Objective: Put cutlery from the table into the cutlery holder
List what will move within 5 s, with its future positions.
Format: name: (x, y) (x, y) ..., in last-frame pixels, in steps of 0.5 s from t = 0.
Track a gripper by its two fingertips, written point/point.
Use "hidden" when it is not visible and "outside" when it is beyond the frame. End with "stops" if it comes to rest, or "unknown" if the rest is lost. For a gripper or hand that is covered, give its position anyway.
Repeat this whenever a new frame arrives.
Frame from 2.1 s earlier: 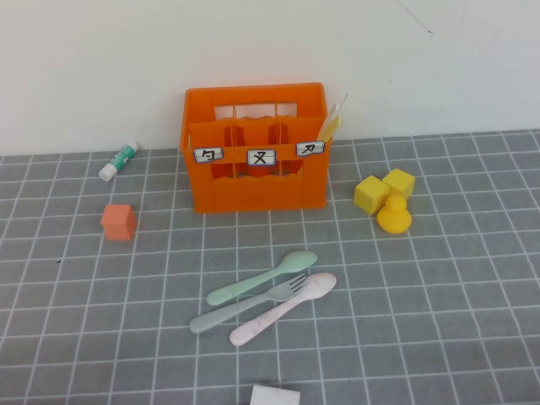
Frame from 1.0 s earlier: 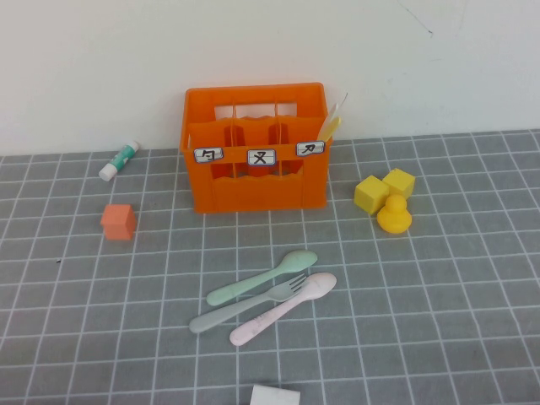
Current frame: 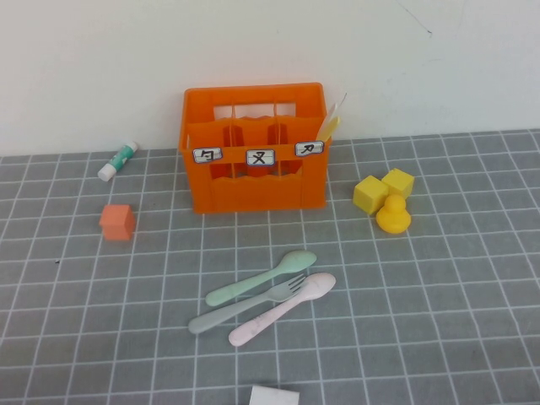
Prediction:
grey fork: (250, 304) (250, 304) (250, 304) (250, 304) (250, 304) (248, 305) (247, 305) (246, 302) (246, 299) (253, 331) (251, 344)
pink spoon: (285, 307) (285, 307) (285, 307) (285, 307) (285, 307) (283, 303) (280, 299) (278, 285) (277, 269) (279, 300) (272, 317)
robot's left gripper: outside (49, 389)/(49, 389) (82, 329)/(83, 330) (196, 279)/(216, 303) (244, 278)/(258, 301) (262, 279)/(274, 303) (269, 297)/(275, 310) (264, 288)/(268, 295) (265, 242)/(270, 250) (272, 304)/(277, 311) (270, 314)/(276, 320)

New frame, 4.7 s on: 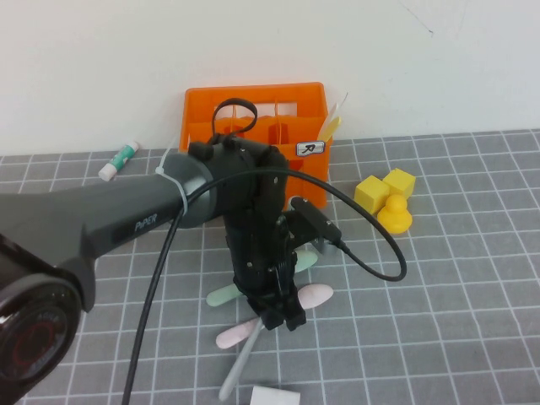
grey fork: (251, 343) (251, 344) (256, 344) (261, 344) (265, 344) (265, 344) (261, 340) (255, 303) (255, 226) (245, 163) (228, 110)
robot's left gripper: (270, 315)/(275, 322) (259, 311)/(272, 327) (259, 320)/(263, 325) (263, 313)/(285, 335) (274, 307)/(287, 319) (279, 302)/(303, 323) (275, 307)/(293, 331) (270, 306)/(281, 321) (288, 215)/(302, 231) (245, 77)/(265, 88) (239, 38)/(260, 46)

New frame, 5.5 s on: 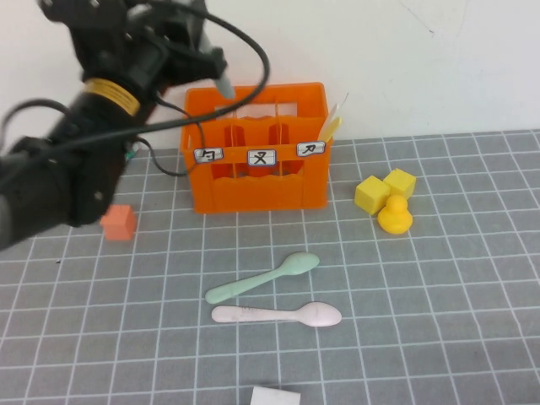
grey fork: (211, 56) (240, 95) (260, 133) (249, 158) stops
pink spoon: (278, 314) (278, 314) (278, 314) (279, 312) (280, 303) (280, 295) (281, 290) (280, 293) (279, 295) (273, 309) (271, 316)
robot's left gripper: (180, 6)/(201, 7) (221, 40)/(239, 42) (211, 76)/(238, 81) (230, 195)/(230, 195) (257, 340)/(257, 341) (253, 315)/(256, 343) (256, 293)/(256, 324) (266, 270)/(263, 300) (266, 286)/(263, 308) (256, 313)/(256, 321) (262, 316)/(266, 346)

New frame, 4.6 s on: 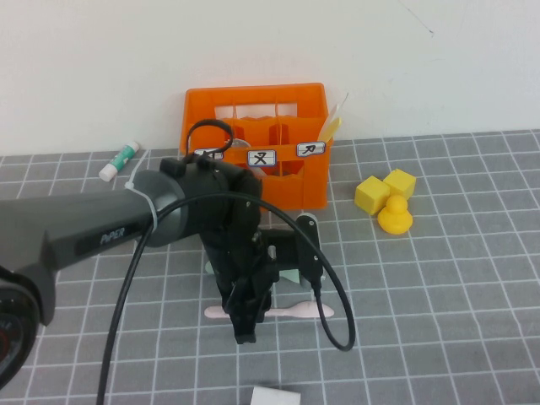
pink spoon: (271, 311) (271, 317) (269, 269) (267, 220) (244, 138) (205, 34) (216, 86) (219, 78) (244, 72) (241, 63) (237, 54)
robot's left gripper: (259, 314)/(259, 323) (262, 317)/(266, 344) (266, 324)/(267, 333) (279, 252)/(282, 262) (218, 118)/(226, 124) (201, 44)/(211, 48) (211, 94)/(219, 98) (213, 87)/(222, 91) (237, 83)/(245, 88) (234, 66)/(242, 71) (231, 67)/(239, 72)

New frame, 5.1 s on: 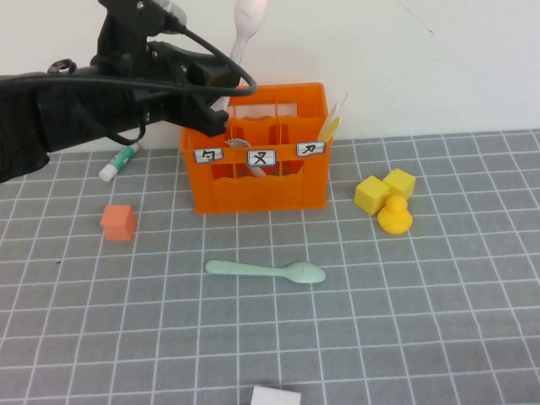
pink spoon: (235, 52) (286, 66) (289, 93) (223, 70) (112, 64) (83, 59) (134, 56) (171, 57) (210, 74) (197, 103) hidden
robot's left gripper: (231, 66)/(239, 71) (279, 74)/(285, 81) (276, 101)/(281, 111) (216, 72)/(223, 82) (102, 88)/(115, 94) (78, 65)/(91, 67) (132, 65)/(143, 66) (167, 62)/(176, 63) (205, 83)/(214, 85) (191, 110)/(204, 112) (226, 121)/(234, 129)

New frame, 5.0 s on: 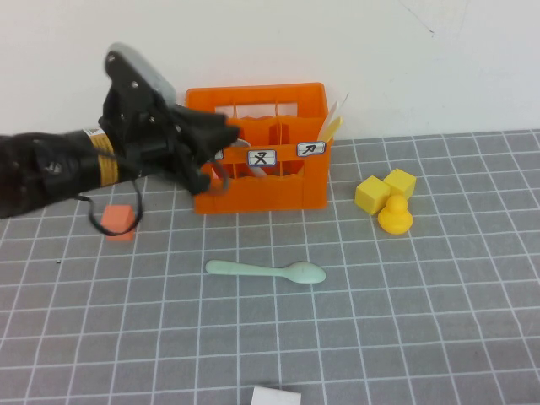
mint green spoon: (267, 271) (267, 271) (267, 271) (267, 271) (267, 271) (267, 271) (267, 271) (267, 271) (274, 312) (300, 337) (302, 337)
robot's left gripper: (226, 121)/(234, 129) (241, 139)/(241, 139) (202, 89)/(202, 89) (223, 224)/(223, 224) (254, 264)/(255, 268) (254, 271)/(251, 299) (264, 247)/(263, 273) (266, 263)/(268, 287) (264, 303)/(264, 309) (300, 327)/(300, 328) (264, 261)/(264, 261)

